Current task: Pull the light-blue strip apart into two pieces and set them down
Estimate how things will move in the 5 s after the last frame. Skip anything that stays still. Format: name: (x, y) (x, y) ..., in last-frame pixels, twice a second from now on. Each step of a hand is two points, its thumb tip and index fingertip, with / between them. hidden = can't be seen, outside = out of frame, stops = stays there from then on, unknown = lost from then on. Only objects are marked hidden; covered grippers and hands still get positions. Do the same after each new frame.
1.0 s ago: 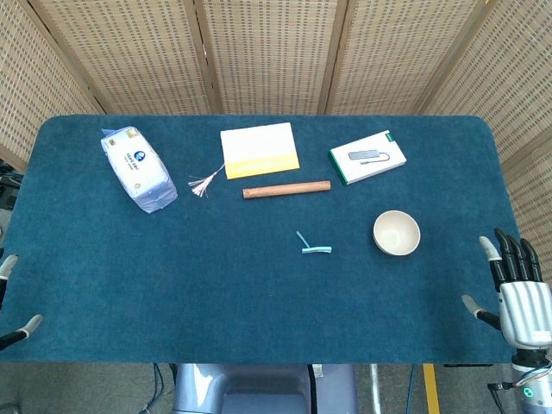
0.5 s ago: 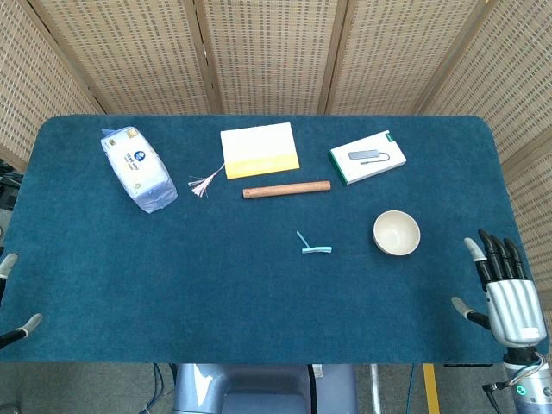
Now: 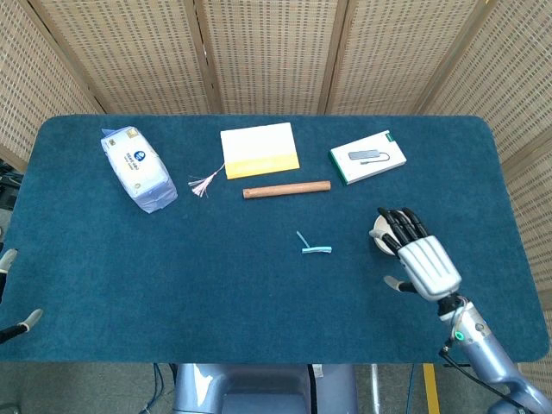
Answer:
light-blue pad of sticky strips: (317, 250) (317, 250) (317, 250) (317, 250) (317, 251) (314, 253) (302, 260) (280, 271) (271, 269) (272, 265) (275, 264)
thin light-blue paper strip: (304, 241) (304, 241) (304, 241) (304, 241) (304, 242) (300, 246) (286, 255) (264, 268) (254, 264) (253, 259) (256, 258)
left robot hand: (41, 310)/(16, 250) (43, 304)/(17, 244) (45, 305)/(20, 244) (46, 305)/(22, 244) (47, 304)/(23, 244) (49, 300)/(28, 239) (83, 284)/(73, 230) (164, 264)/(169, 228) (208, 262)/(217, 237) (227, 265)/(230, 247) (239, 259)/(238, 248)
right robot hand: (385, 278)/(371, 233) (339, 254)/(329, 225) (331, 255)/(325, 237) (329, 253)/(325, 239) (326, 252)/(323, 243) (323, 252)/(321, 247) (311, 258)/(309, 252) (290, 268)/(288, 263) (281, 267)/(278, 261) (281, 263)/(279, 257) (283, 263)/(282, 257)

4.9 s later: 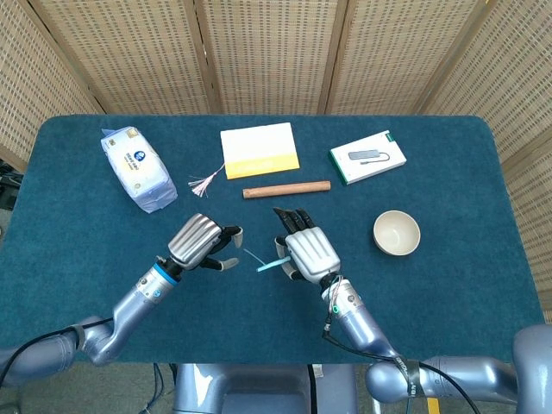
light-blue pad of sticky strips: (274, 264) (276, 263) (278, 262) (279, 265) (278, 267) (278, 267) (279, 265) (279, 266) (291, 256) (310, 243) (333, 259)
thin light-blue paper strip: (255, 258) (257, 257) (259, 256) (260, 259) (260, 260) (260, 260) (260, 258) (260, 259) (239, 248) (155, 216) (169, 210)
left robot hand: (238, 260)/(238, 247) (243, 255)/(237, 251) (245, 254)/(239, 253) (247, 253)/(249, 244) (249, 251)/(256, 243) (251, 251)/(258, 245) (251, 253)/(258, 248) (251, 252)/(254, 251) (235, 240)/(235, 237) (146, 209)/(146, 206) (106, 227)/(105, 164)
right robot hand: (283, 263)/(281, 257) (286, 262)/(284, 256) (288, 261)/(287, 256) (288, 263)/(287, 258) (288, 266)/(286, 260) (288, 266)/(286, 260) (288, 264)/(286, 259) (288, 265)/(286, 259) (301, 256)/(299, 250) (321, 242)/(319, 236) (334, 248)/(325, 189)

